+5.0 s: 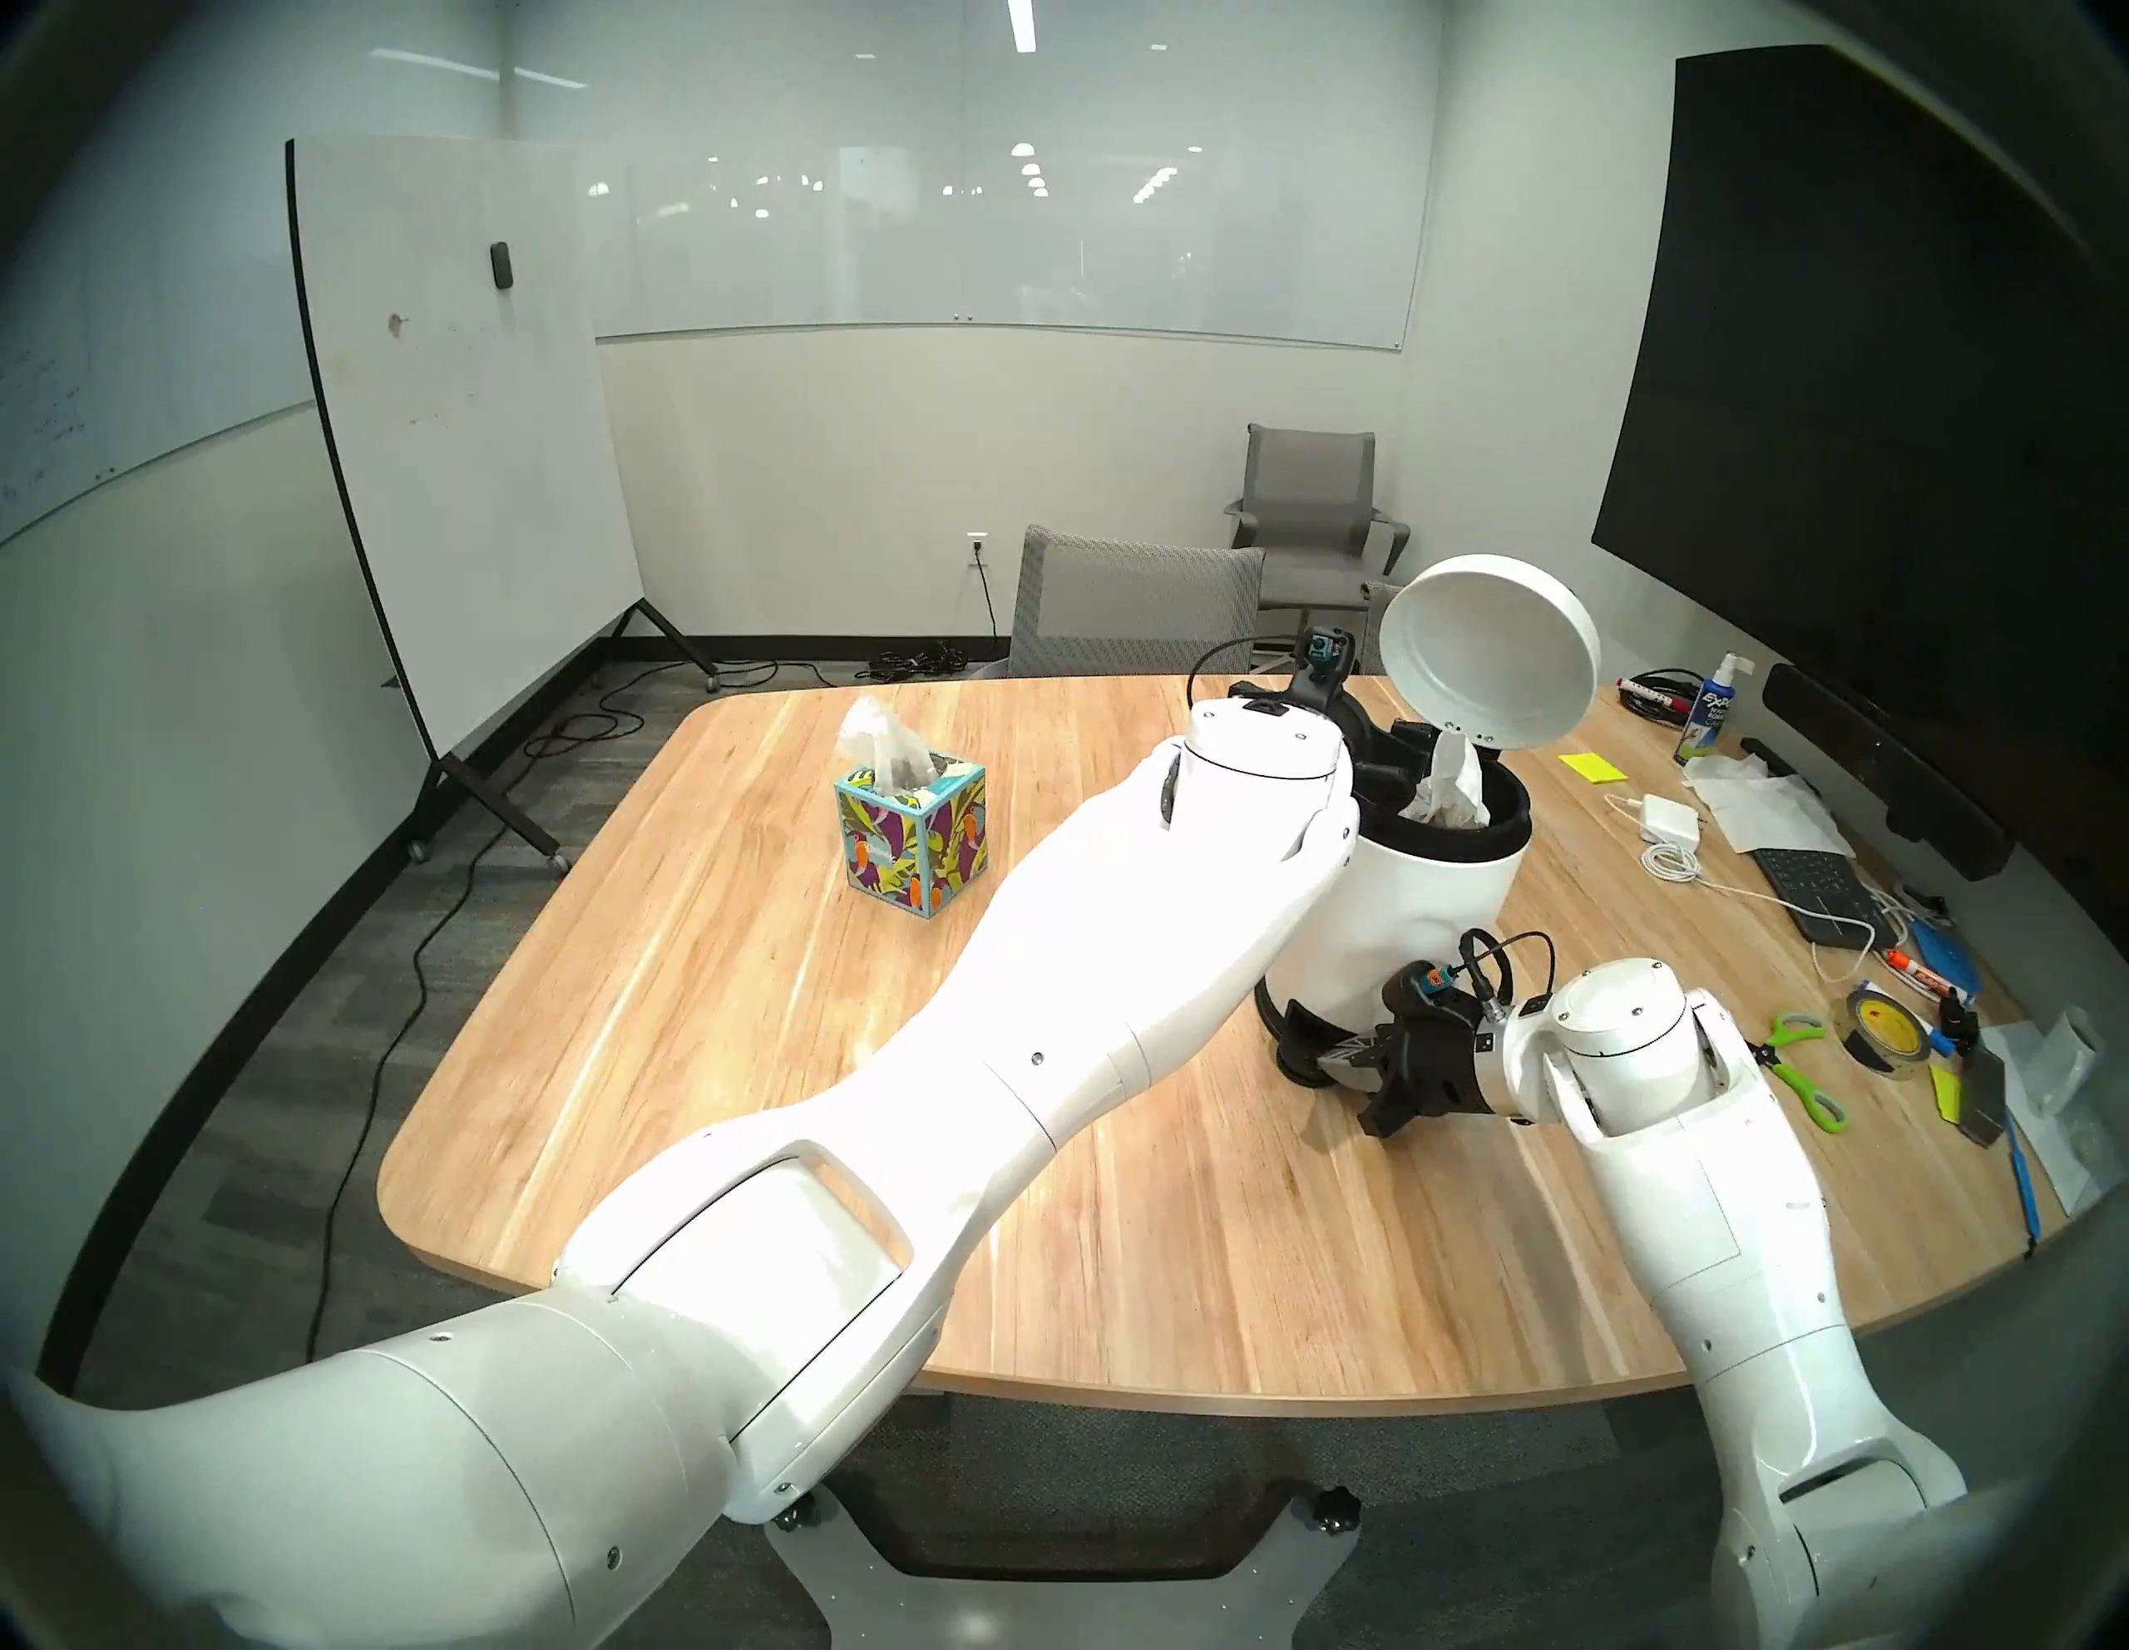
robot's left gripper: [1304, 695]/[1403, 718] [1248, 678]/[1343, 697] [1217, 610]/[1318, 621] [1137, 587]/[1240, 592] [1020, 604]/[1122, 614] [996, 606]/[1097, 617] stops

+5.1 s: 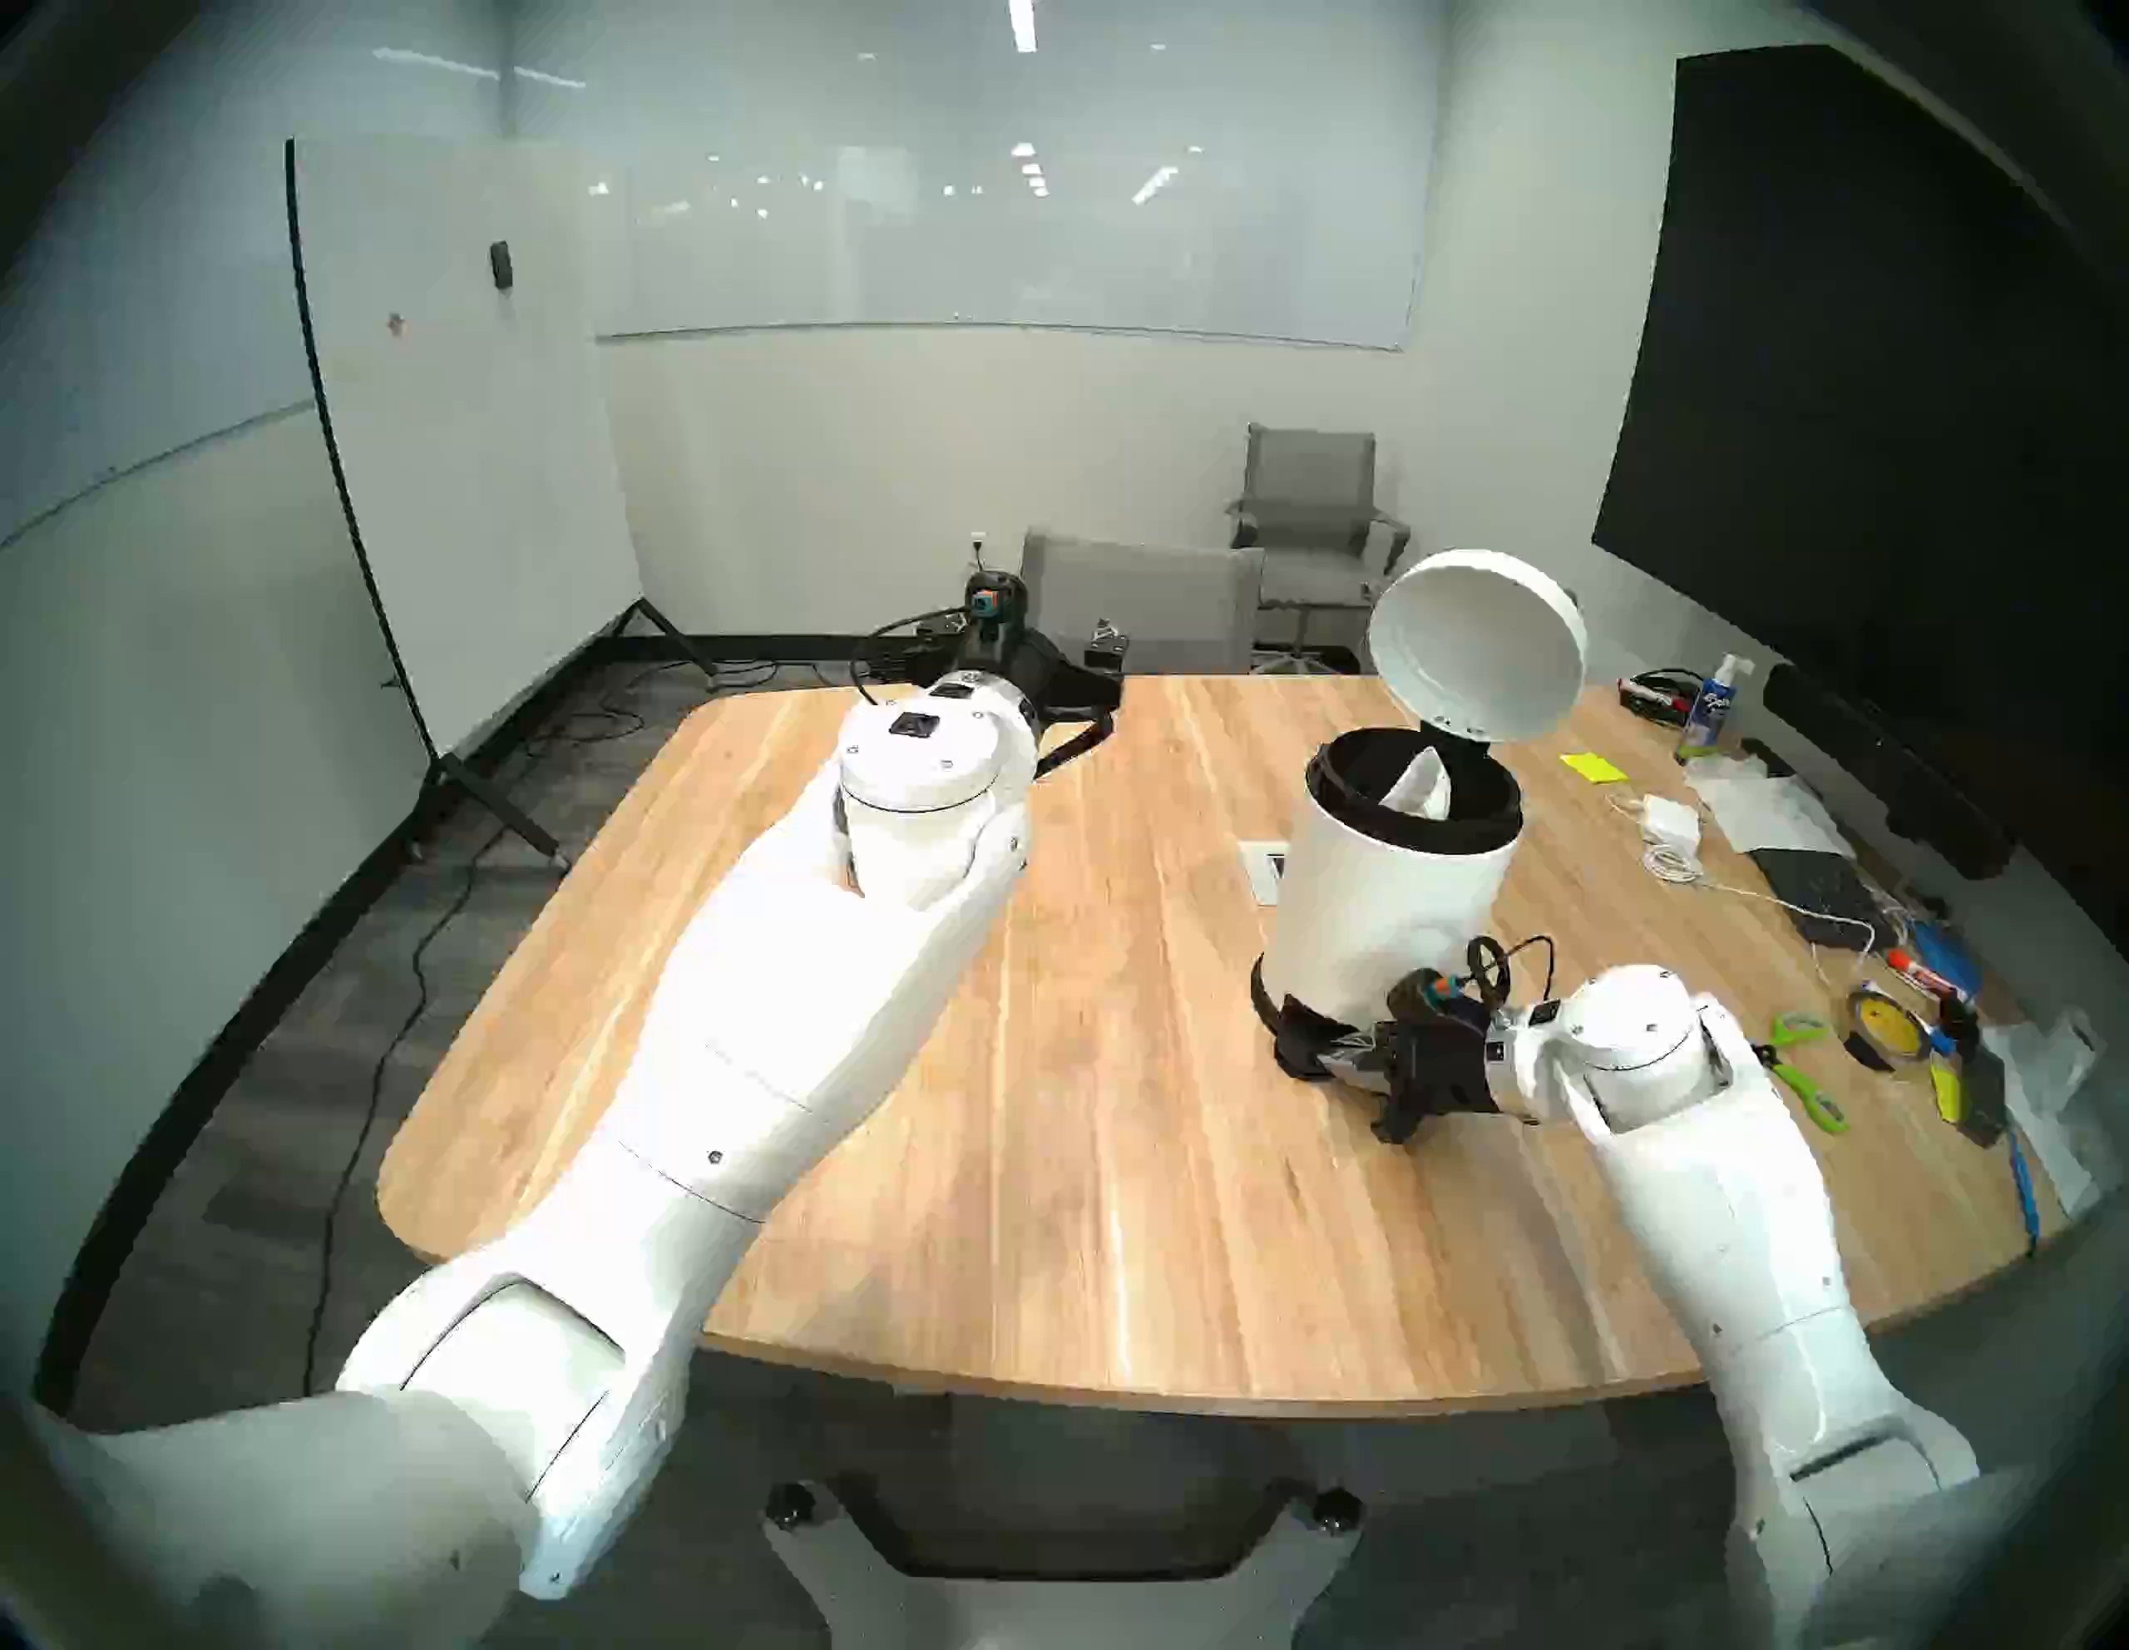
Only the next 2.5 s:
white tissue: [1417, 792] [1404, 768] [1391, 774] [1371, 782] stops
robot's right gripper: [1319, 1058]/[1318, 1061] [1331, 965]/[1330, 967] [1292, 772]/[1291, 775] [1188, 674]/[1186, 677] [1312, 641]/[1310, 643] [1397, 599]/[1393, 601]

